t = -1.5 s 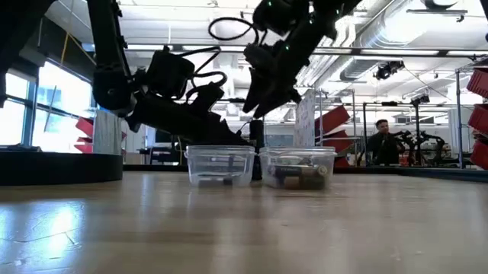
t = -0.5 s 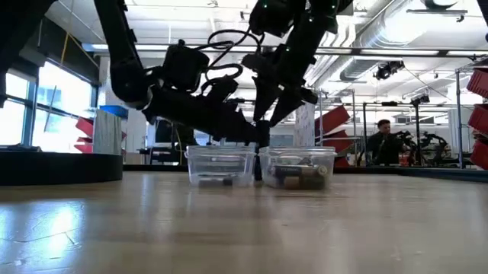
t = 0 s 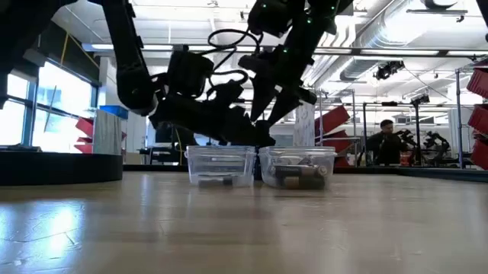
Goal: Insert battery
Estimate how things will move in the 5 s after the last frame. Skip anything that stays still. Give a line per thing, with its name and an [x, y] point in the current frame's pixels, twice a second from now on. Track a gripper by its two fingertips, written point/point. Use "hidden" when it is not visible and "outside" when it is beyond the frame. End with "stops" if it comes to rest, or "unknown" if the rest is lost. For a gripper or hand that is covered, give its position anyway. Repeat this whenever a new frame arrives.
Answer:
right gripper: [252, 121]/[268, 126] [252, 124]/[266, 129] [252, 128]/[264, 132] [254, 129]/[262, 133] [255, 128]/[261, 131] [258, 128]/[264, 129] [260, 128]/[266, 129] [257, 127]/[267, 130] [255, 125]/[272, 130] [259, 124]/[275, 129] [262, 123]/[277, 129]

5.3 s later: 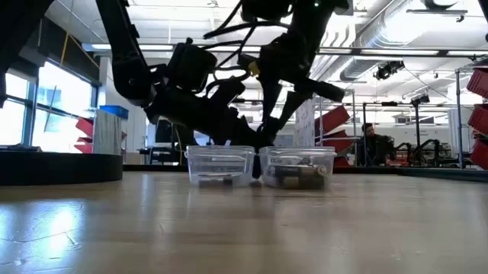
black flashlight with wrist strap: [263, 148] [263, 139] [264, 130] [259, 125] [253, 123] [253, 124] stops
left gripper: [274, 146]/[270, 142] [277, 138]/[272, 134] [280, 130]/[275, 127] [275, 124]/[270, 121] [270, 119]/[265, 116] [270, 119]/[265, 116] [269, 121]/[265, 118] [266, 124]/[262, 121] stops
right gripper: [264, 122]/[279, 129] [264, 115]/[276, 120] [263, 108]/[273, 112] [261, 100]/[277, 105] [254, 93]/[274, 103] [249, 91]/[268, 103] [245, 93]/[264, 105] [248, 100]/[267, 109] [251, 102]/[267, 110] stops

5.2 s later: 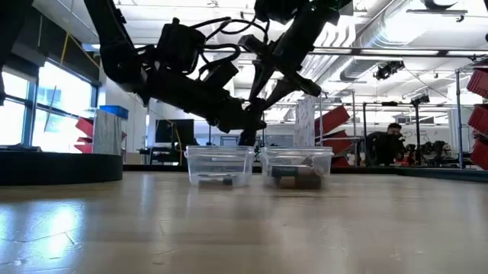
left gripper: [266, 126]/[262, 123] [267, 128]/[263, 125] [263, 127]/[268, 118] [263, 126]/[271, 113] [263, 125]/[273, 109] [262, 127]/[271, 112] [261, 127]/[270, 111] [260, 128]/[268, 110] [260, 128]/[268, 111] [260, 128]/[265, 115] [259, 129]/[265, 121]
right gripper: [250, 102]/[263, 109] [251, 104]/[263, 110] [255, 104]/[260, 108] [258, 96]/[267, 103] [260, 91]/[271, 98] [257, 92]/[265, 95] [256, 95]/[282, 103] [250, 95]/[274, 108] [248, 95]/[269, 108] [246, 101]/[263, 113] [249, 102]/[260, 110]

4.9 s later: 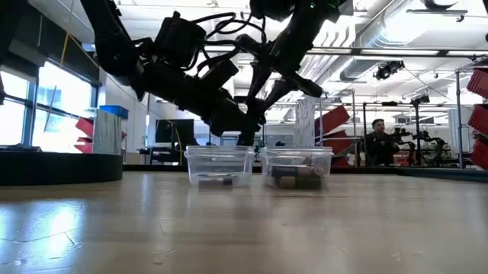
black flashlight with wrist strap: [250, 126] [249, 128] [249, 126] [250, 125] [247, 129] [236, 137] [209, 120] [192, 110] [189, 111] [190, 110] [193, 102]
clear plastic tub with a few batteries: [220, 166] [220, 166] [220, 166] [211, 166] [199, 167] [198, 167] [198, 167] [200, 167] [238, 167] [324, 168] [393, 169]
clear plastic tub with many batteries: [297, 167] [297, 167] [297, 167] [297, 167] [297, 167] [297, 167] [297, 167] [297, 167] [324, 168] [391, 169] [449, 169]
left gripper: [259, 129]/[265, 120] [257, 130]/[264, 122] [258, 128]/[265, 117] [259, 129]/[264, 117] [254, 135]/[255, 124] [246, 140]/[242, 134] [217, 118]/[213, 114] [201, 104]/[204, 102] [198, 103]/[201, 100] [198, 104]/[201, 100] [200, 97]/[202, 93]
right gripper: [249, 101]/[261, 110] [249, 104]/[255, 110] [252, 104]/[261, 108] [255, 94]/[267, 101] [265, 89]/[273, 95] [284, 104]/[287, 106] [220, 127]/[228, 132] [206, 155]/[214, 158] [256, 173]/[262, 173] [333, 177]/[339, 177] [392, 171]/[398, 171]

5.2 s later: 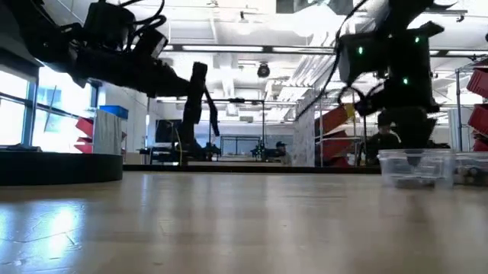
black flashlight with wrist strap: [194, 97] [223, 82] [261, 131] [274, 148] [275, 148] [276, 148] [275, 148] [273, 148] [268, 146] [257, 131] [250, 117]
left gripper: [201, 92]/[204, 88] [230, 82]/[232, 77] [270, 128]/[271, 123] [284, 143]/[282, 139] [286, 144]/[283, 140] [285, 145]/[283, 141] [285, 145]/[283, 141] [282, 145]/[282, 141] [276, 145]/[281, 140] [255, 129]/[272, 126] [241, 112]/[263, 112]
right gripper: [411, 166]/[416, 166] [307, 115]/[314, 120] [280, 92]/[287, 100] [273, 93]/[280, 102] [271, 96]/[278, 106] [269, 107]/[275, 116] [268, 116]/[274, 124] [266, 115]/[272, 121] [264, 111]/[270, 116] [250, 90]/[258, 96] [245, 73]/[253, 78]

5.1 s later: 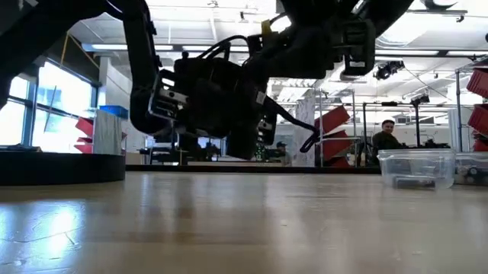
black flashlight with wrist strap: [249, 114] [268, 138] [274, 141] [273, 147] [273, 150] [272, 150] [272, 151] [270, 150] [267, 149] [259, 146] [256, 145]
left gripper: [239, 109]/[262, 110] [270, 142]/[279, 138] [285, 140]/[279, 136] [284, 144]/[275, 140] [284, 146]/[276, 142] [284, 147]/[276, 142] [284, 147]/[275, 142] [280, 146]/[274, 142] [274, 144]/[271, 141] [262, 142]/[268, 139] [255, 141]/[265, 139]
right gripper: [244, 69]/[252, 75] [248, 72]/[262, 75] [268, 84]/[284, 87] [275, 96]/[292, 101] [271, 114]/[289, 118] [267, 122]/[280, 126] [265, 123]/[275, 128] [260, 120]/[268, 126] [253, 116]/[259, 122] [249, 110]/[255, 115] [268, 101]/[272, 106]

